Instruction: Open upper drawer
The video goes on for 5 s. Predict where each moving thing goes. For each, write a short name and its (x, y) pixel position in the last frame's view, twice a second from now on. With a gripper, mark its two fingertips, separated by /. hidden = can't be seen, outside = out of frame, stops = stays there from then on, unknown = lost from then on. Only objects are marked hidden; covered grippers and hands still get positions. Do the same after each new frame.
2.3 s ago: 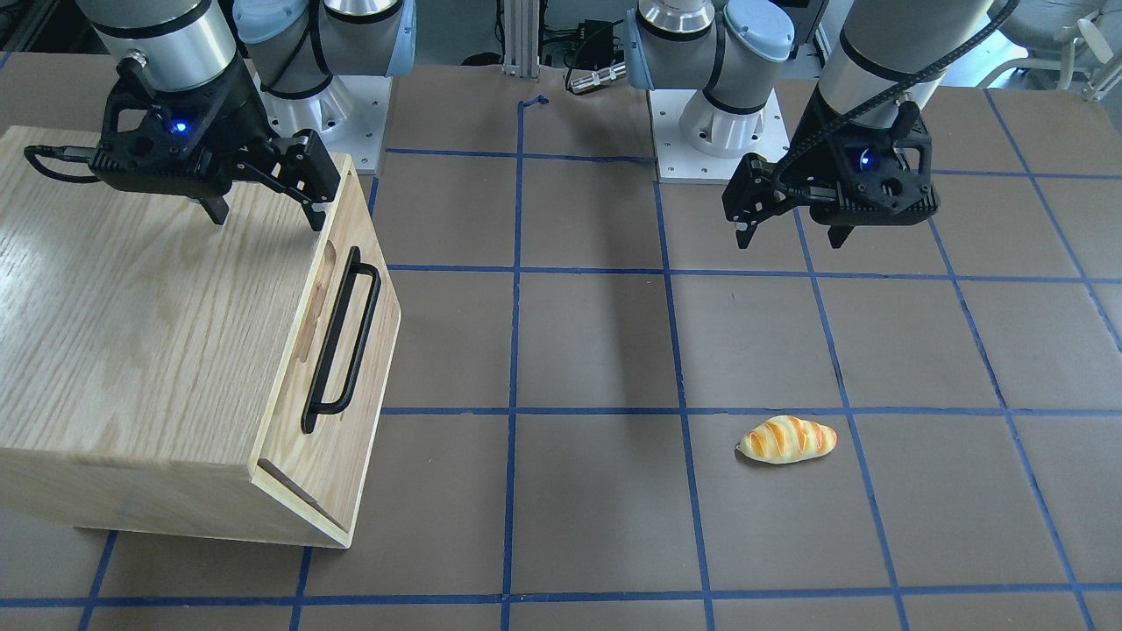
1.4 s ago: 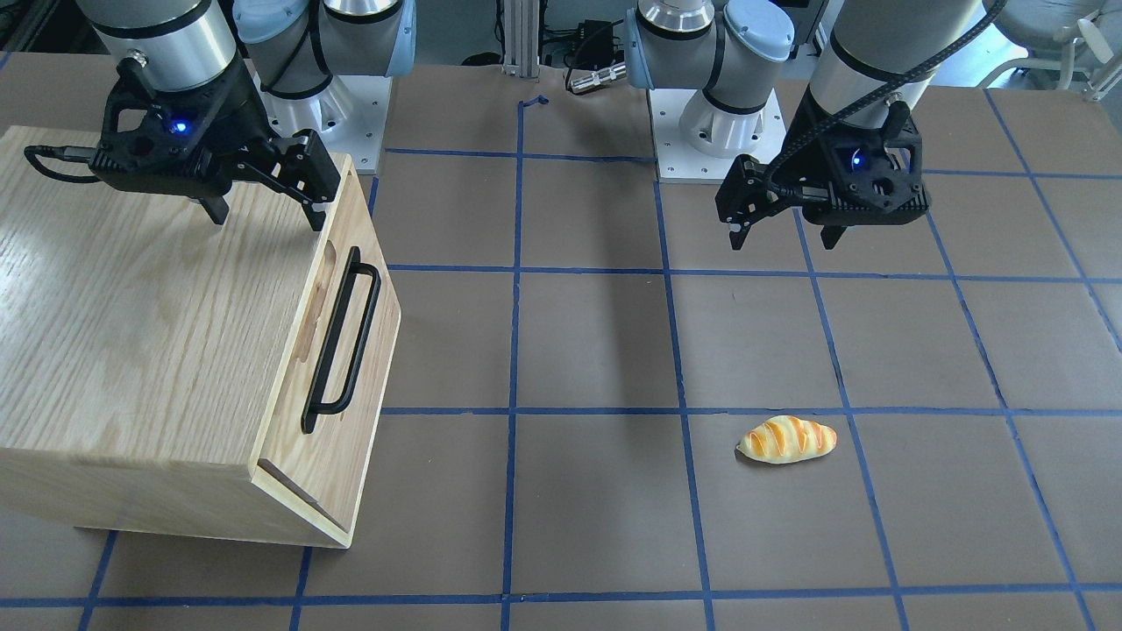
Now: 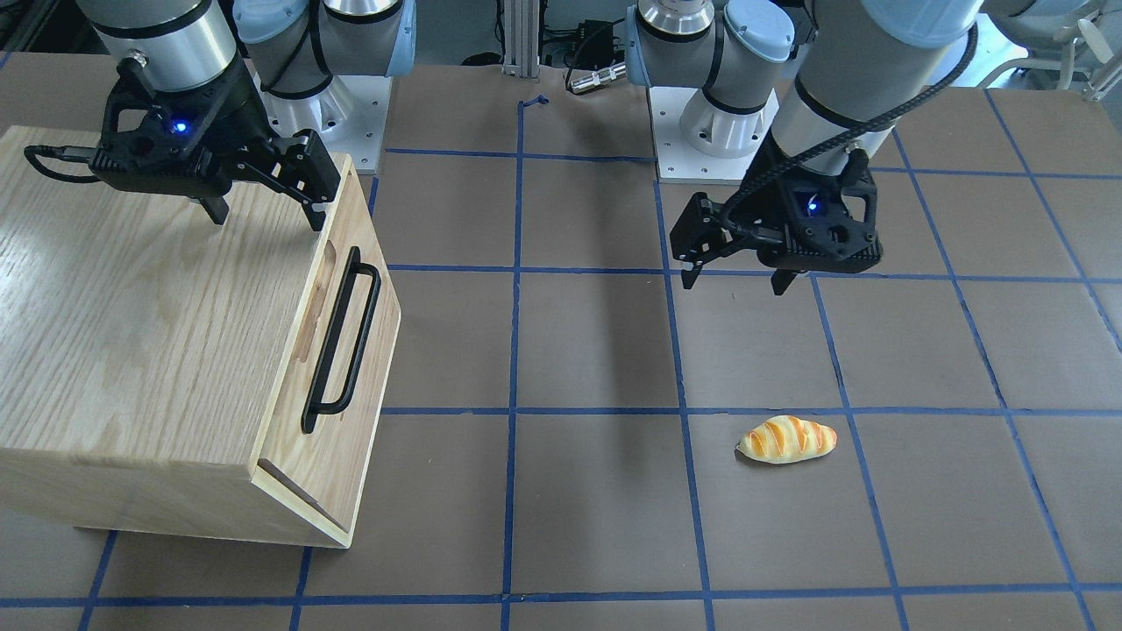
robot's left gripper: (769, 288)/(687, 284) (651, 304)/(568, 293) (552, 310)/(469, 294) (498, 312)/(415, 295) (470, 323)/(388, 307) (450, 324)/(367, 310) (441, 332)/(359, 318) (440, 335)/(359, 322) (440, 339)/(360, 327) (443, 343)/(363, 331) (450, 348)/(370, 335)

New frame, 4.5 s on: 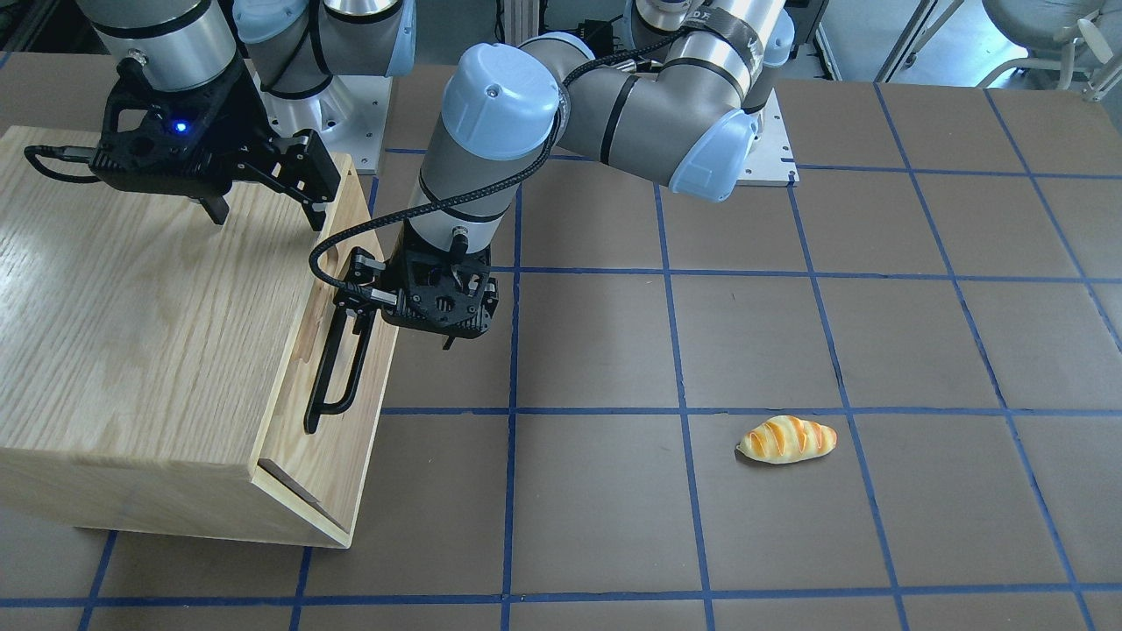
wooden upper drawer with black handle: (198, 337) (205, 337) (213, 338) (227, 339) (243, 339) (260, 340) (285, 341) (311, 343) (337, 344) (355, 345) (373, 347)
robot's left gripper: (443, 343)/(363, 330) (450, 348)/(369, 335) (457, 352)/(377, 340) (466, 356)/(385, 344) (477, 362)/(395, 349) (500, 373)/(417, 361) (521, 382)/(438, 371) (549, 393)/(466, 382) (573, 402)/(491, 392) (592, 409)/(510, 399) (609, 418)/(527, 407)

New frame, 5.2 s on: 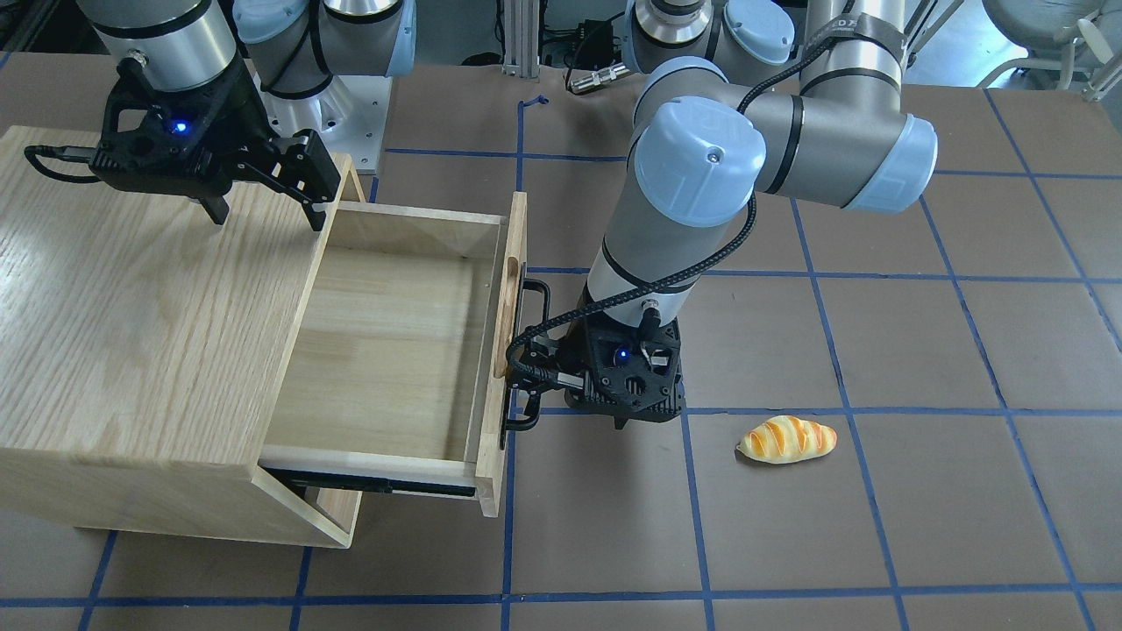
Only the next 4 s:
wooden upper drawer with black handle: (379, 347) (388, 348) (397, 348) stops
robot's left gripper: (615, 420)/(533, 410) (633, 426)/(551, 415) (641, 423)/(559, 413) (648, 393)/(563, 387) (716, 368)/(626, 363) (852, 344)/(759, 336) (859, 299)/(770, 292) (854, 289)/(765, 282) (851, 283)/(763, 279)

